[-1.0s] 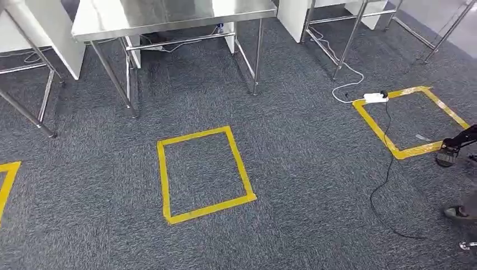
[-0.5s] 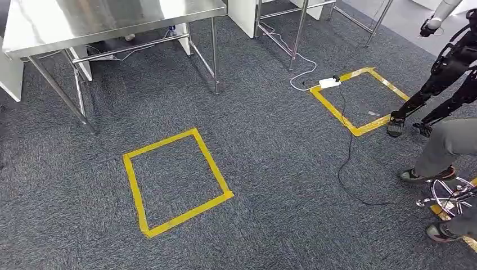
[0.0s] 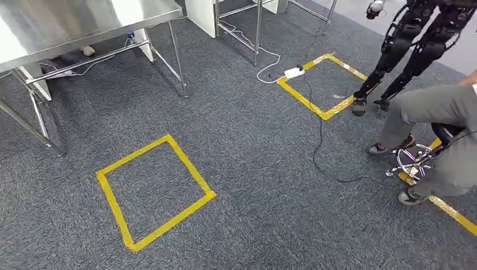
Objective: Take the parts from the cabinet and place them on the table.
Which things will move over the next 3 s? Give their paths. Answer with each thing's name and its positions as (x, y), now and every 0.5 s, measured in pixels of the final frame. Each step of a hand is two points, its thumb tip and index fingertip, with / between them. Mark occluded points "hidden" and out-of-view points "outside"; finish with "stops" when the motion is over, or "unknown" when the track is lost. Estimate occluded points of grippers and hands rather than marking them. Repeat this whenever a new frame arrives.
person's hand: outside outside (395, 117)/(394, 124) (348, 98)/(351, 102) (315, 86)/(318, 89) (275, 81)/(278, 85) (234, 77)/(237, 81)
black humanoid robot hand: (367, 12)/(370, 19) outside outside outside outside outside (37, 32)/(34, 39)

